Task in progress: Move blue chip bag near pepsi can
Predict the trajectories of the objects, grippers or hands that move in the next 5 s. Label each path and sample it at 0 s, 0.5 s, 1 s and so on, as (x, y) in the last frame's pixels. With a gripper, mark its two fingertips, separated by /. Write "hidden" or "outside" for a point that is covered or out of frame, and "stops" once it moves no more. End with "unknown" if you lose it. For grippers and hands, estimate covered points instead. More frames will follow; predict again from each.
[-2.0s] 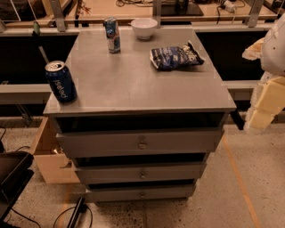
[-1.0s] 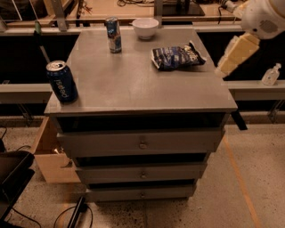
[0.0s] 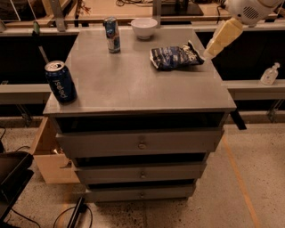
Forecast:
robot gripper: (207, 57)/(220, 2) (188, 63)/(209, 14) (177, 67)/(195, 24) (170, 71)/(188, 33) (164, 71)/(179, 42) (163, 69)/(175, 46) (166, 63)/(171, 52) stops

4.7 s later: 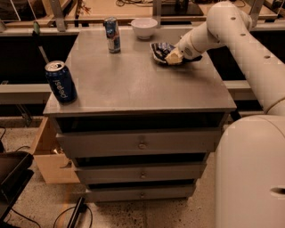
blue chip bag: (175, 53) (175, 53) (175, 53) (175, 53) (175, 53) (183, 49) (182, 46) (182, 39) (179, 33) (171, 31) (161, 33)
robot gripper: (167, 62)/(171, 53) (167, 62)/(171, 53) (167, 62)/(171, 53) (167, 62)/(171, 53) (167, 62)/(171, 53) (175, 52)/(178, 44) (174, 49)/(177, 41) (173, 42)/(177, 33) (171, 36)/(174, 26) (163, 35)/(167, 24) (155, 37)/(159, 24)

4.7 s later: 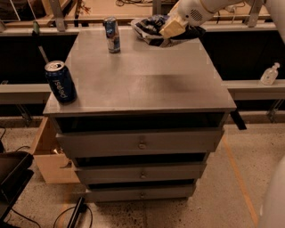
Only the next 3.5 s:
blue chip bag: (168, 30) (158, 34) (144, 45) (120, 58) (107, 67) (106, 68) (106, 74) (106, 81)
blue pepsi can: (61, 83) (61, 83) (61, 83) (61, 83) (61, 83) (61, 83) (58, 85) (55, 86)
robot gripper: (161, 34)/(165, 24) (152, 38)/(156, 24) (141, 49)/(145, 32) (119, 63)/(121, 46) (108, 72)/(109, 54) (107, 73)/(108, 55) (105, 76)/(104, 55) (104, 79)/(101, 56)

